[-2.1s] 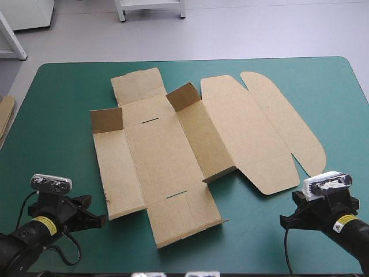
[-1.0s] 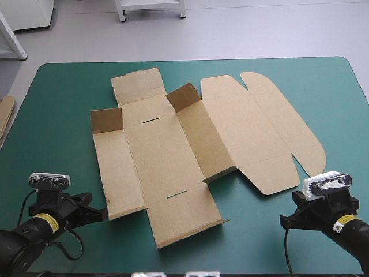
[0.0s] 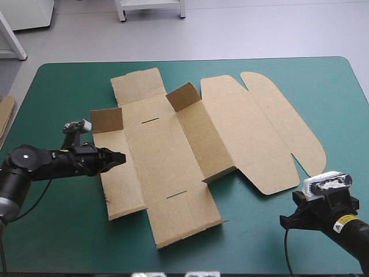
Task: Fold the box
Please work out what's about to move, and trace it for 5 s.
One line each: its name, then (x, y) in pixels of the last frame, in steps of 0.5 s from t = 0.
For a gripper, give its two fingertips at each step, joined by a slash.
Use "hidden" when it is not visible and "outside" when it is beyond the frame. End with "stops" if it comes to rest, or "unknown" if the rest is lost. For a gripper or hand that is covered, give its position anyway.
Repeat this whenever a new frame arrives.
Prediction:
brown cardboard box: (202, 149) (202, 149) (202, 149) (202, 149) (203, 149) (204, 146) (205, 142) (207, 145) (201, 166) (192, 173) (191, 176)
left gripper: (126, 158)/(117, 162) (106, 157)/(96, 164) (108, 165)/(98, 173) (110, 173)/(100, 182) (123, 167)/(117, 173) (126, 164)/(122, 168) (123, 148)/(119, 151) (133, 125)/(129, 128) (145, 123)/(141, 124) (145, 128)/(141, 128) (149, 134)/(144, 132)

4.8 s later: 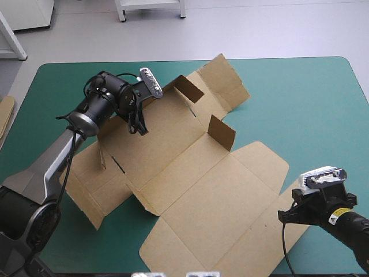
brown cardboard box: (189, 175) (192, 176) (175, 166) (169, 167) (166, 170) (169, 176) (170, 178) (169, 178) (170, 181) (172, 181) (170, 174)
left gripper: (146, 133)/(141, 132) (152, 135)/(148, 132) (142, 123)/(138, 118) (144, 132)/(141, 126) (147, 142)/(143, 135) (151, 155)/(147, 146) (152, 158)/(148, 150) (151, 160)/(147, 152) (154, 166)/(149, 157) (154, 164)/(149, 155) (149, 155)/(145, 146)
right gripper: (278, 215)/(292, 193) (278, 217)/(292, 196) (277, 217)/(291, 196) (277, 217)/(289, 196) (275, 211)/(287, 191) (271, 198)/(282, 178) (261, 174)/(269, 159) (255, 168)/(261, 156) (256, 174)/(262, 161) (257, 174)/(262, 160) (253, 165)/(257, 151)

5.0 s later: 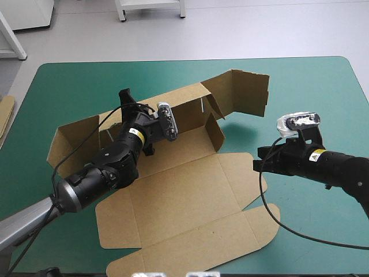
brown cardboard box: (170, 174) (170, 178) (171, 179) (171, 180) (169, 181) (168, 182) (168, 183) stops
left gripper: (149, 155)/(145, 146) (151, 158)/(147, 150) (151, 160)/(147, 151) (150, 162)/(146, 153) stops
right gripper: (253, 166)/(258, 152) (238, 124)/(243, 114) (223, 87)/(228, 83) (222, 71)/(225, 69) (222, 80)/(225, 82) (228, 88)/(231, 92) (232, 97)/(235, 102) (228, 109)/(230, 114) (226, 117)/(227, 121) (223, 123)/(224, 127) (218, 130)/(219, 134)

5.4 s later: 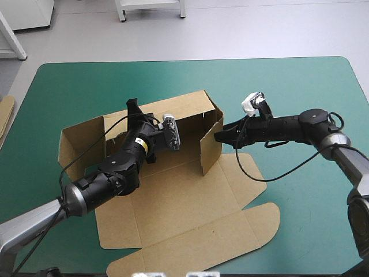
left gripper: (152, 163)/(147, 154) (152, 163)/(147, 154) (152, 163)/(147, 154) (149, 161)/(145, 153) (147, 160)/(142, 151) (146, 160)/(142, 151) (146, 160)/(142, 151) (148, 163)/(140, 147) (156, 175)/(131, 126) (157, 171)/(128, 129) (157, 167)/(124, 132)
right gripper: (214, 135)/(216, 140) (208, 141)/(210, 145) (203, 139)/(206, 144) (200, 134)/(203, 145) (196, 129)/(199, 146) (193, 135)/(202, 142) (191, 141)/(205, 138) (192, 140)/(206, 137) (192, 141)/(206, 138) (194, 140)/(207, 136) (196, 139)/(207, 135)

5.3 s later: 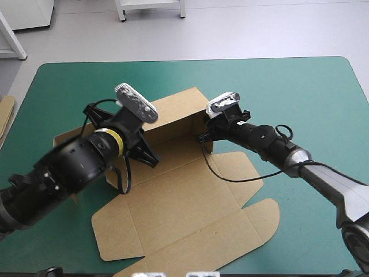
brown cardboard box: (167, 185) (193, 185) (202, 189) (203, 192) (204, 193) (207, 195) (207, 195) (207, 195) (206, 195) (208, 173) (205, 148)
left gripper: (158, 164)/(121, 134) (96, 113)/(94, 118) (74, 101)/(74, 106) (76, 99)/(76, 104) (77, 99)/(77, 104) (77, 99)/(77, 104) (77, 99)/(77, 104) (77, 100)/(77, 104) (77, 100)/(77, 104) (77, 100)/(77, 104) (90, 99)/(89, 104)
right gripper: (197, 138)/(208, 134) (225, 130)/(235, 128) (234, 125)/(244, 127) (233, 118)/(245, 127) (221, 111)/(231, 117) (220, 111)/(227, 118) (219, 109)/(227, 119) (213, 117)/(226, 126) (214, 120)/(232, 128) (223, 100)/(240, 107) (244, 80)/(259, 86)

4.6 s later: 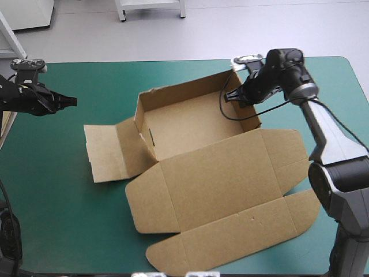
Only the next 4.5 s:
brown cardboard box: (209, 171) (205, 145) (201, 120) (195, 133) (199, 141) (209, 144) (215, 149) (213, 152) (209, 155) (205, 156)
left gripper: (77, 100)/(77, 104) (91, 98)/(90, 104) (106, 97)/(104, 104) (116, 91)/(114, 98) (126, 86)/(125, 92) (136, 82)/(136, 87) (148, 84)/(147, 88) (154, 86)/(153, 90) (156, 94)/(155, 99) (158, 95)/(155, 103)
right gripper: (224, 98)/(241, 104) (246, 78)/(261, 83) (268, 59)/(280, 63) (252, 66)/(261, 72) (245, 69)/(253, 77) (244, 70)/(251, 80) (244, 74)/(252, 85) (238, 77)/(248, 88) (232, 80)/(244, 91) (227, 82)/(240, 92)

